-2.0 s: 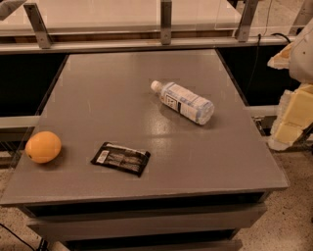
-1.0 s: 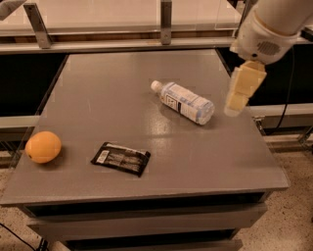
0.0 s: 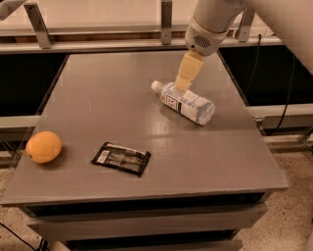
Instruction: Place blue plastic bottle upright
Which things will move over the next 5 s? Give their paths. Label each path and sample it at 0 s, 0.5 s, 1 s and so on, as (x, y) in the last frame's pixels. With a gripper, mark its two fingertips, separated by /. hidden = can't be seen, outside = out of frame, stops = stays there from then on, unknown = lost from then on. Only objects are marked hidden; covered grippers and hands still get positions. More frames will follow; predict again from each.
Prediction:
clear plastic bottle with blue and white label: (184, 102) (184, 102) (184, 102) (184, 102) (184, 102) (184, 102) (184, 102) (187, 100) (189, 96) (195, 87) (202, 78)
robot gripper with yellow fingers: (178, 94)/(194, 50) (168, 98)/(187, 55) (158, 104)/(179, 64) (150, 108)/(174, 71) (147, 114)/(172, 77) (151, 115)/(175, 80) (157, 112)/(180, 82) (166, 105)/(178, 88) (170, 102)/(179, 87) (175, 92)/(184, 78) (181, 82)/(188, 69)

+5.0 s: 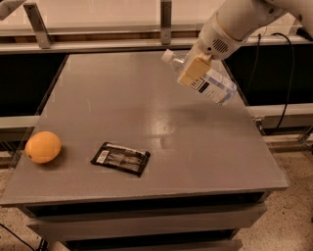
clear plastic bottle with blue and white label: (202, 78) (204, 76) (207, 73) (213, 66) (217, 57) (216, 54) (214, 55) (212, 58) (213, 63) (215, 69) (216, 73)
robot gripper with yellow fingers: (181, 82)/(188, 69) (185, 75)/(191, 64) (188, 69)/(193, 58) (196, 58)/(200, 48) (203, 48)/(205, 39) (204, 46)/(206, 37) (204, 50)/(207, 39) (203, 55)/(207, 42) (205, 62)/(209, 48) (208, 67)/(212, 53) (209, 70)/(213, 56)

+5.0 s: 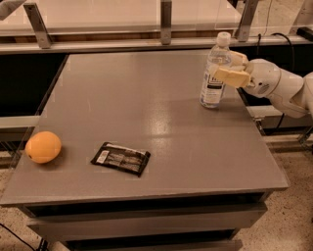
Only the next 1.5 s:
robot gripper with yellow fingers: (209, 70)/(213, 56) (211, 73)/(215, 58) (216, 86)/(219, 57) (221, 87)/(223, 48)

